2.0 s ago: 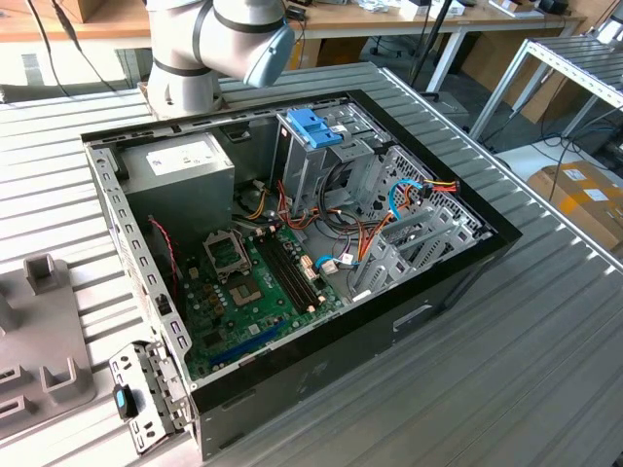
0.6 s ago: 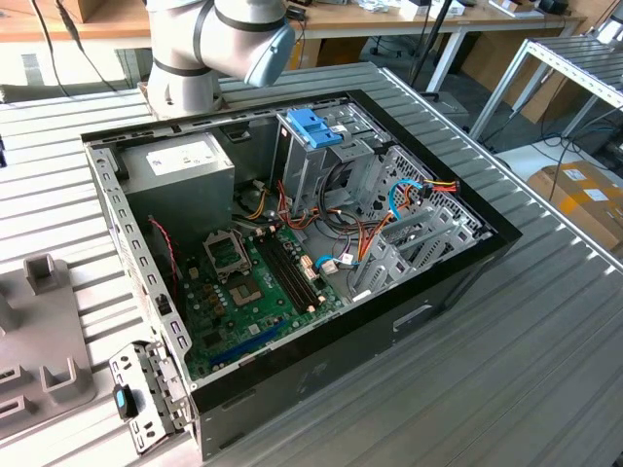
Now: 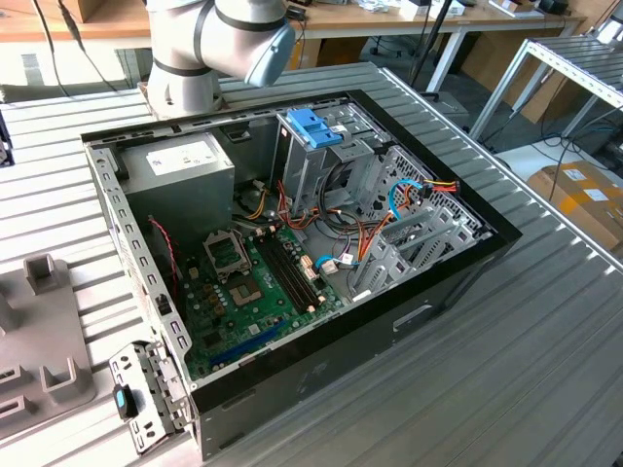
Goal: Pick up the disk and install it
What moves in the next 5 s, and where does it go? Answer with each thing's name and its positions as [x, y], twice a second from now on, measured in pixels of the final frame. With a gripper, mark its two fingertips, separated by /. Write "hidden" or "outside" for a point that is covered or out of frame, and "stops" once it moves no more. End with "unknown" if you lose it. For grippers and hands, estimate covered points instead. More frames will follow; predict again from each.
hard disk in blue caddy: [0, 88] [0, 86] [0, 84] [0, 83] [0, 82] [2, 80] [4, 79] [6, 78] [7, 76] [15, 75] [24, 74]

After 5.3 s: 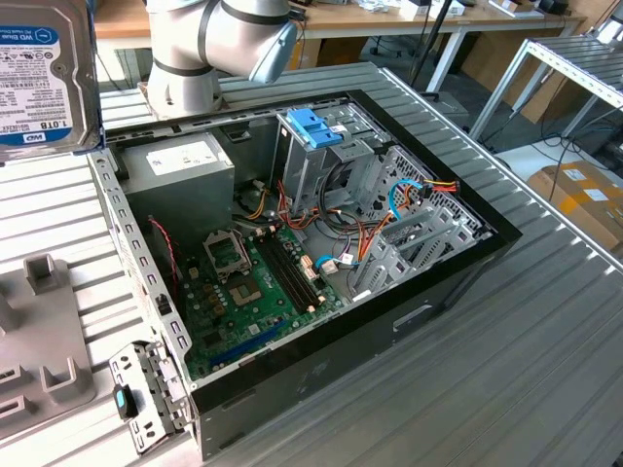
hard disk in blue caddy: [29, 73] [42, 72] [53, 70] [63, 69] [71, 68] [78, 68] [86, 67] [93, 66] [101, 65] [108, 65] [118, 63]
gripper: outside outside outside outside outside/[8, 36] [9, 14]/[19, 36] [21, 14]/[31, 35] [31, 13]/[42, 34] [43, 13]/[54, 33] [53, 12]/[64, 33] [64, 12]/[75, 32]

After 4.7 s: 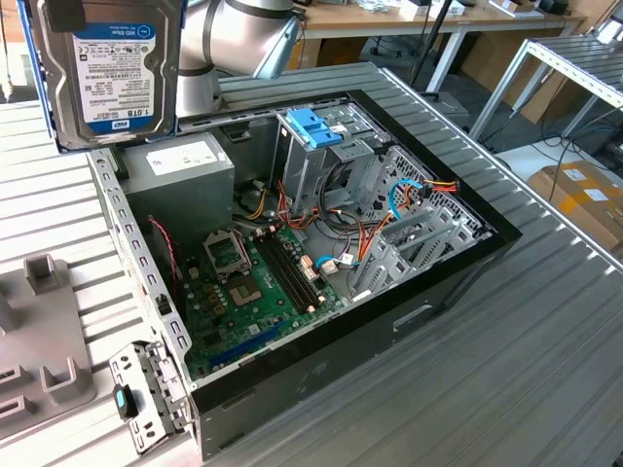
hard disk in blue caddy: [111, 64] [121, 63] [128, 62] [139, 61] [147, 61] [165, 60] [197, 59] [215, 57] [221, 57] [228, 56] [236, 55]
gripper: [57, 12]/[68, 33] [68, 12]/[79, 32] [77, 11]/[89, 31] [87, 11]/[99, 31] [97, 11]/[109, 30] [107, 11]/[120, 30] [160, 9]/[174, 27] [183, 8]/[197, 26] [190, 8]/[204, 26] [197, 8]/[212, 25] [206, 8]/[220, 25]

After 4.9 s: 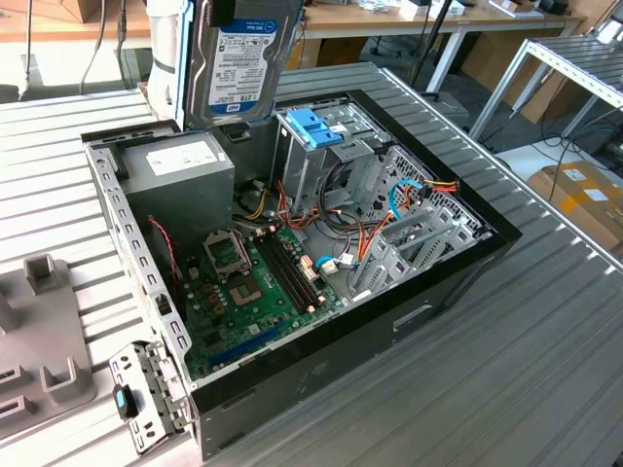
hard disk in blue caddy: [235, 55] [240, 55] [247, 54] [254, 54] [260, 53] [265, 53] [270, 53] [275, 52] [279, 52] [284, 51] [289, 51]
gripper: [204, 8]/[219, 25] [212, 8]/[226, 24] [221, 7]/[236, 24] [228, 7]/[243, 24] [234, 7]/[249, 23] [240, 7]/[254, 23] [246, 7]/[261, 23] [251, 7]/[266, 23] [258, 7]/[273, 22] [264, 7]/[279, 22] [270, 6]/[285, 22]

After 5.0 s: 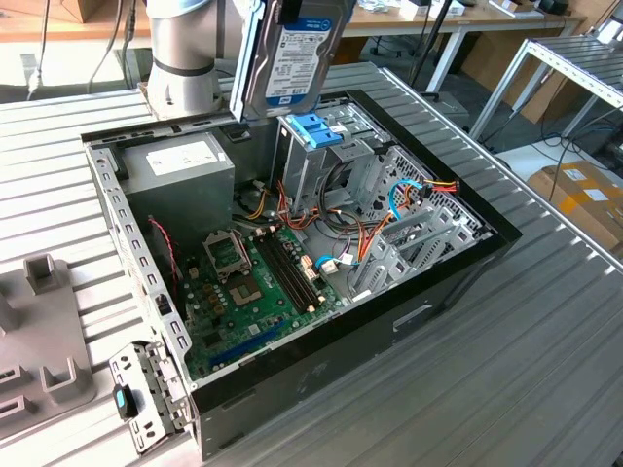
hard disk in blue caddy: [289, 51] [295, 50] [300, 50] [305, 49] [310, 48] [314, 48] [321, 47] [325, 47] [329, 47] [334, 46] [338, 46]
gripper: [270, 6]/[285, 22] [277, 6]/[292, 22] [282, 6]/[298, 21] [289, 6]/[304, 21] [294, 6]/[310, 21] [300, 6]/[316, 21] [307, 6]/[322, 20] [313, 6]/[328, 20] [318, 6]/[333, 20] [322, 5]/[338, 20] [327, 5]/[343, 20]

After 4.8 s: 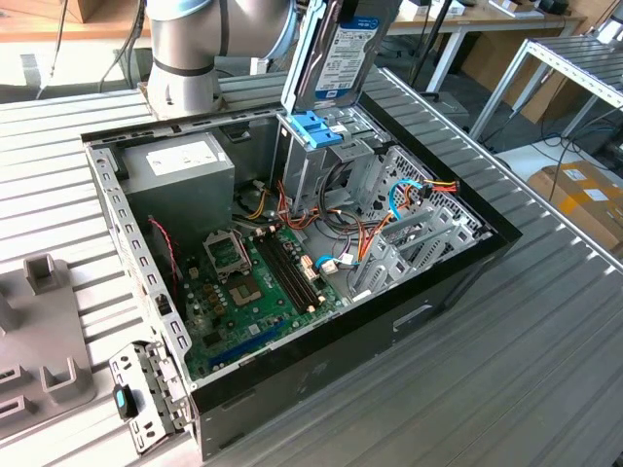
hard disk in blue caddy: [337, 46] [340, 46] [344, 47] [349, 50] [353, 52] [358, 54] [362, 56] [366, 58] [370, 60] [373, 61] [376, 62]
gripper: [326, 5]/[341, 20] [329, 6]/[345, 20] [334, 8]/[349, 22] [340, 10]/[355, 25] [345, 13]/[361, 27] [349, 15]/[365, 29] [354, 17]/[370, 31] [358, 18]/[375, 33] [363, 20]/[379, 35] [367, 21]/[383, 36] [370, 23]/[387, 37]

